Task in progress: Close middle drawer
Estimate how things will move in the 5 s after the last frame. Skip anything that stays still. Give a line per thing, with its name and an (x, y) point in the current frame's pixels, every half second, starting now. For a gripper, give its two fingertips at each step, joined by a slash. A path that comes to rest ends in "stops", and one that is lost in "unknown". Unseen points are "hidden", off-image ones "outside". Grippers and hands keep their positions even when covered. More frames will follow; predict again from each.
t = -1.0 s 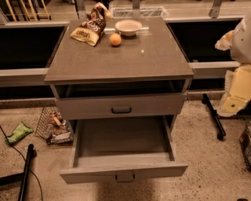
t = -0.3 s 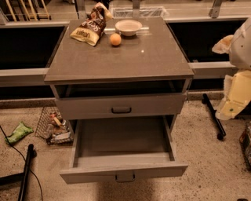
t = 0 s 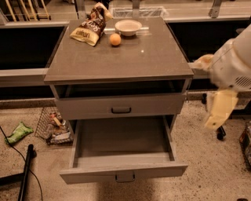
robot gripper: (194, 65)/(208, 128) (168, 95)/(184, 151) (151, 120)/(164, 171) (150, 123)/(163, 173) (151, 136)/(164, 182) (153, 150)/(164, 188) (153, 163)/(160, 187) (153, 176)/(157, 186) (153, 180)/(155, 185) (151, 178)/(152, 183) (150, 176)/(151, 181)

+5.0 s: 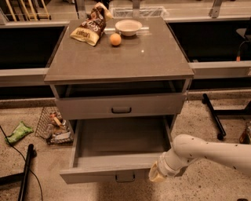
gray drawer with black handle: (124, 152) (124, 151) (124, 151) (123, 145) (123, 140) (123, 139) (123, 138) (123, 136) (122, 134) (122, 133) (122, 130)
robot gripper: (150, 176)/(151, 181) (149, 175)/(152, 183) (148, 173)/(153, 190) (148, 166)/(154, 190) (148, 159)/(155, 191) (149, 158)/(154, 176) (151, 157)/(153, 162) (151, 155)/(153, 159) (150, 152)/(152, 157) (151, 150)/(152, 160) (152, 141)/(154, 170)

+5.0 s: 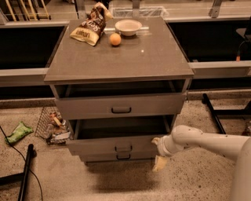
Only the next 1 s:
gray drawer with black handle: (122, 130) (122, 126) (122, 124)
robot gripper: (152, 141)/(154, 170) (153, 134)/(155, 169) (151, 132)/(153, 165)

